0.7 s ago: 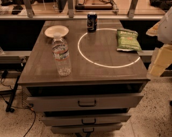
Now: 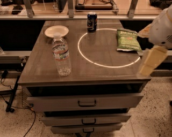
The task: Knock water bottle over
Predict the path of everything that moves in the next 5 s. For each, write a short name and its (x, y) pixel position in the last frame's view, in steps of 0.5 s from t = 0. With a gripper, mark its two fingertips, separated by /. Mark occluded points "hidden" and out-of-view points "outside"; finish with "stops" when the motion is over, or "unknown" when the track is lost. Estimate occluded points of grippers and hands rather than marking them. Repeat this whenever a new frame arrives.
clear plastic water bottle: (62, 55) (62, 55) (62, 55) (62, 55) (62, 55) (64, 52) (66, 49) (71, 44) (76, 35) (80, 34) (90, 44)
robot gripper with yellow fingers: (139, 76)/(138, 35) (113, 74)/(115, 36) (97, 73)/(101, 36) (84, 72)/(89, 36) (69, 74)/(76, 40) (67, 66)/(73, 42) (65, 59)/(70, 43) (67, 51)/(71, 42) (72, 43)/(76, 34) (77, 41)/(79, 32) (87, 50)/(89, 41)

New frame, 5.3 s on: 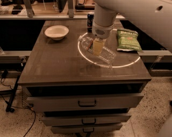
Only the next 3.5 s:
clear plastic water bottle: (98, 50) (97, 52) (93, 55) (92, 59) (93, 58) stops
robot gripper with yellow fingers: (96, 55)/(97, 46) (94, 57)/(95, 48) (88, 59)/(90, 50) (84, 63)/(88, 46) (85, 63)/(88, 45) (91, 56)/(96, 37) (107, 44)/(120, 17) (121, 37)/(140, 2)

